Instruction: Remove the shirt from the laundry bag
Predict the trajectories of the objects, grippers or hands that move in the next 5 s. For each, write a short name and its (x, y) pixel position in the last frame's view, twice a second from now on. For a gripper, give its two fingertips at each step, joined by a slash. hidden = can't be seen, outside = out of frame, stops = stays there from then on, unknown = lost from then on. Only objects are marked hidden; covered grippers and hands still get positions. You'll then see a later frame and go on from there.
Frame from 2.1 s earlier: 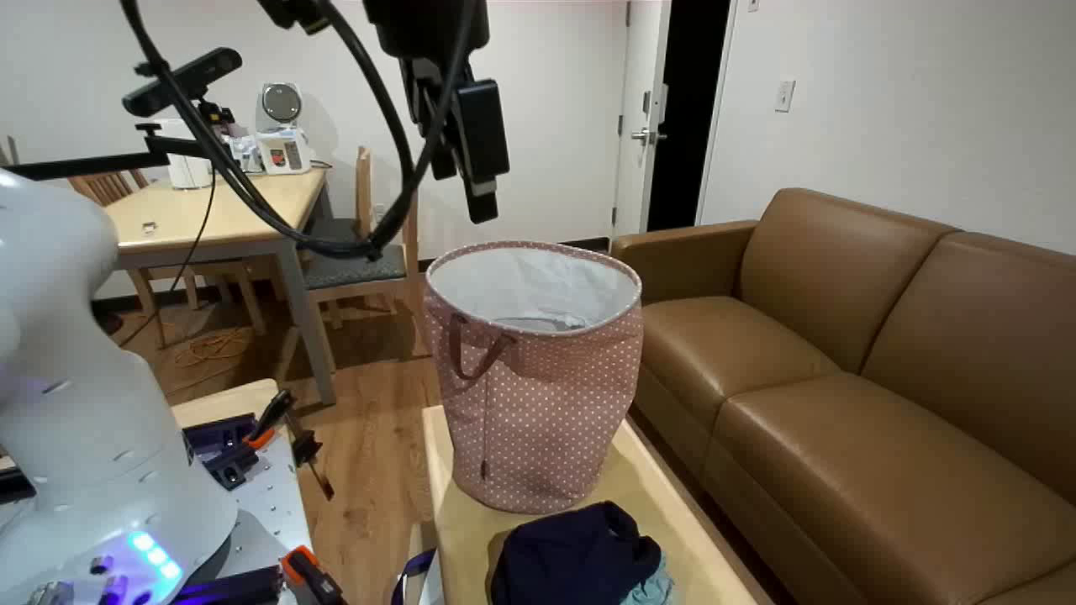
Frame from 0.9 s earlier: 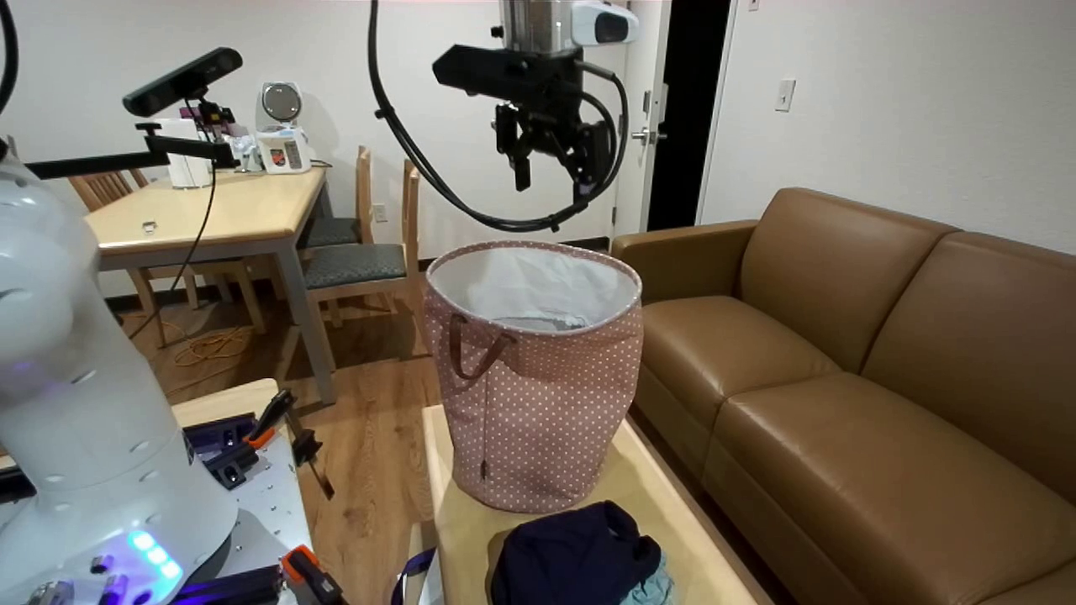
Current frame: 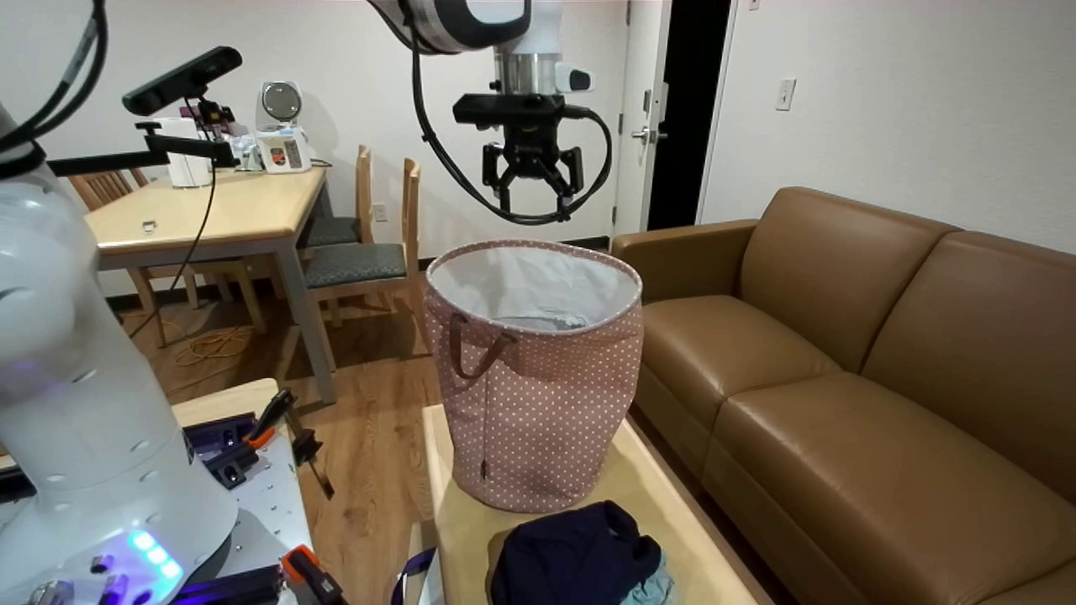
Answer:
gripper: (559, 222)/(508, 217) (565, 258)/(518, 258) (553, 268)/(507, 268) (538, 318)/(496, 316) (543, 348)/(501, 348) (541, 354)/(500, 355) (523, 386)/(483, 384) (517, 402)/(485, 400) (508, 405)/(496, 404) (511, 392)/(504, 392) (524, 357)/(517, 359)

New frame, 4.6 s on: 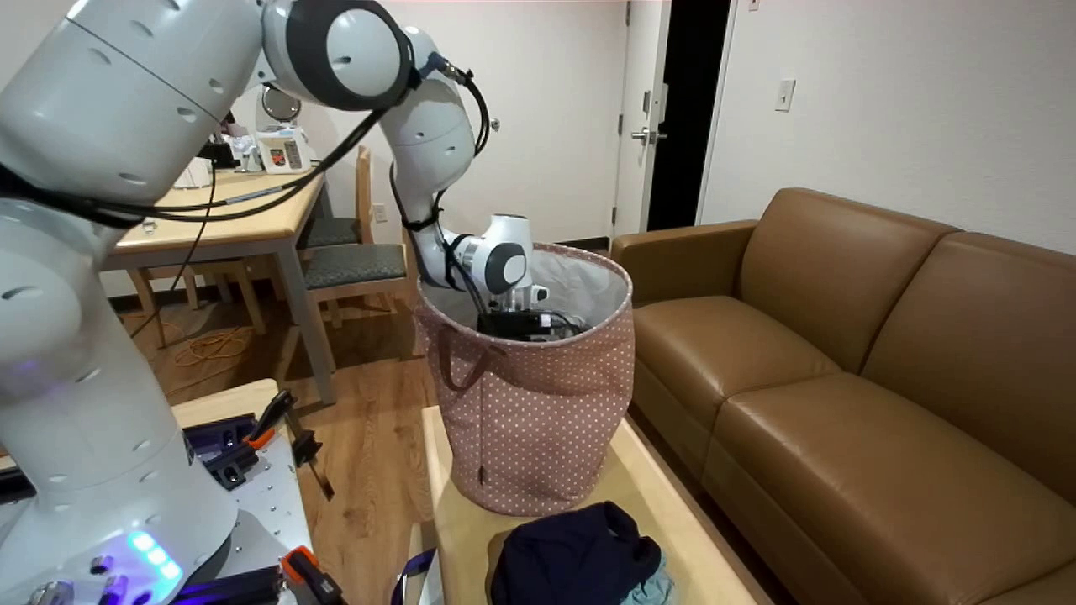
plaid shirt: (531, 380) (531, 372) (533, 359) (542, 330) (551, 306) (552, 275) (552, 223) (545, 208) (544, 227) (541, 253) (538, 301)
gripper: (514, 386)/(507, 386) (524, 351)/(517, 353) (523, 343)/(516, 345) (557, 251)/(550, 254) (557, 246)/(550, 250) (569, 174)/(563, 178) (543, 84)/(539, 91) (519, 71)/(516, 80) (526, 25)/(525, 34) (513, 208)/(516, 209) (513, 210)/(516, 210)

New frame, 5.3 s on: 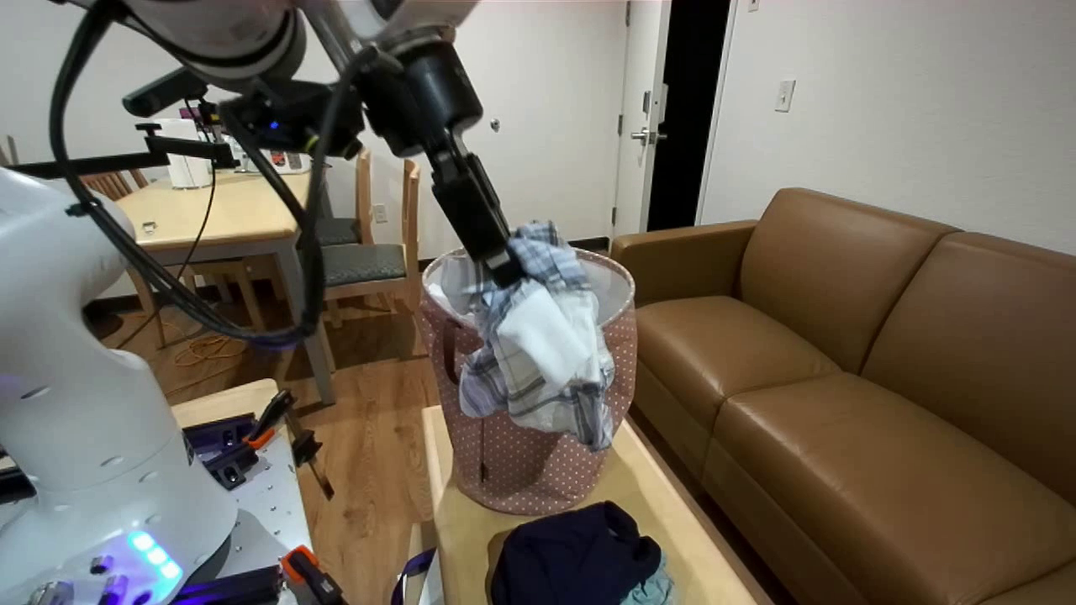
plaid shirt: (538, 339) (539, 372) (540, 404) (542, 432) (542, 440) (550, 455) (561, 471) stops
gripper: (518, 290)/(519, 286) (518, 396)/(517, 390) (523, 413)/(522, 406) (557, 476)/(558, 469) (559, 477)/(559, 470) (581, 501)/(581, 495) (676, 573)/(668, 554) outside/(802, 562) (889, 567)/(776, 476) (705, 421)/(639, 387) (697, 415)/(632, 383)

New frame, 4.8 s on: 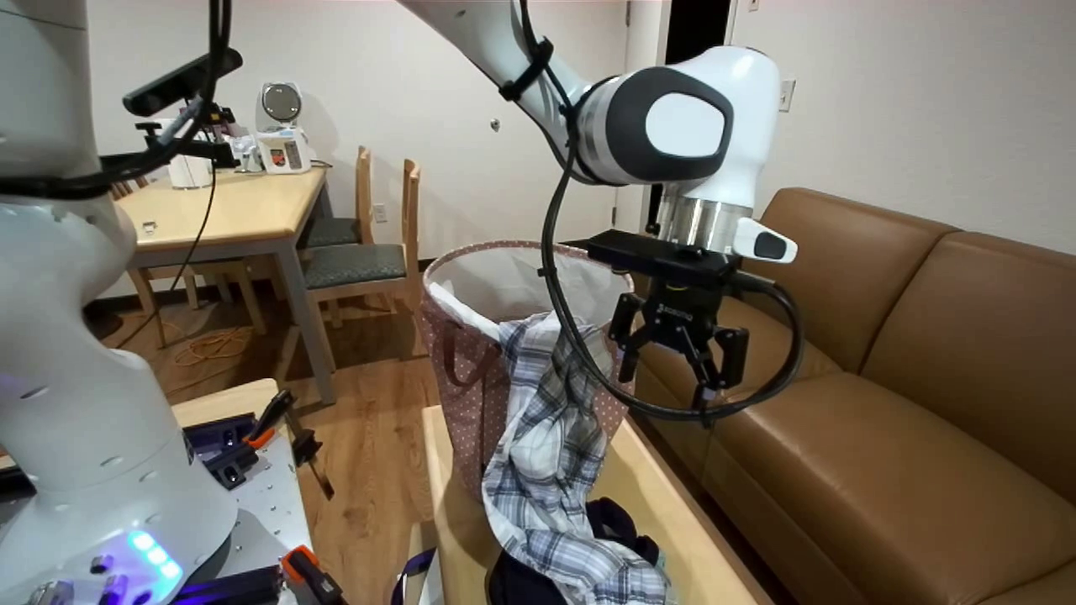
gripper: (694, 417)/(629, 384) (690, 352)/(633, 326) (618, 285)/(570, 273) (598, 281)/(548, 276) (551, 278)/(503, 281) (571, 333)/(521, 338) (585, 342)/(551, 348) (592, 315)/(583, 317) (590, 314)/(575, 318) (585, 326)/(546, 331) (573, 352)/(528, 353)

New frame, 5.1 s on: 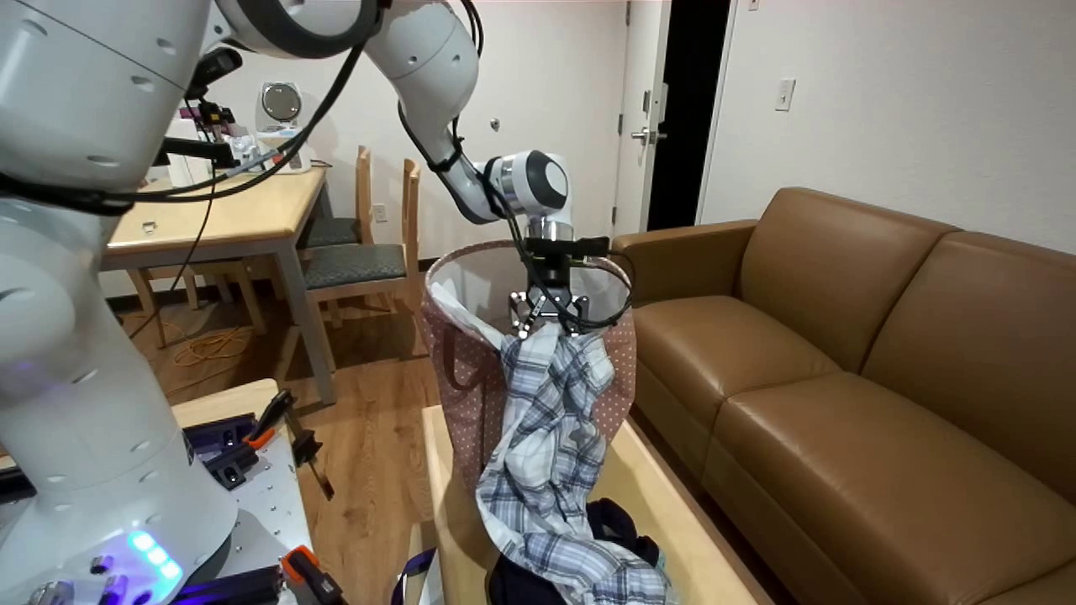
plaid shirt: (555, 472) (555, 472) (557, 467) (565, 452) (569, 462) (573, 479) (566, 526) (564, 549) stops
gripper: (568, 356)/(530, 355) (556, 355)/(541, 354) (557, 339)/(554, 339) (578, 289)/(576, 289) (594, 268)/(591, 268) (602, 339)/(599, 338) (578, 439)/(577, 437) (575, 500)/(574, 498) (581, 517)/(577, 509) (601, 477)/(576, 451) (613, 451)/(568, 414)

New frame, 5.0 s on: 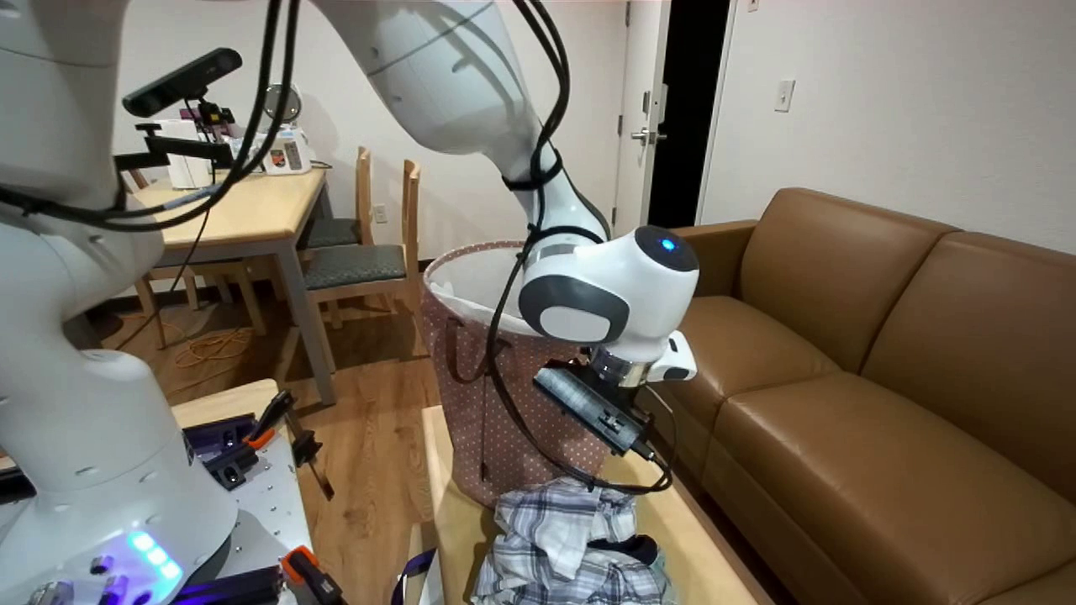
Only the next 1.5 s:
gripper: (613, 451)/(568, 414) (615, 366)/(561, 339) (603, 283)/(547, 268) (579, 288)/(538, 265)

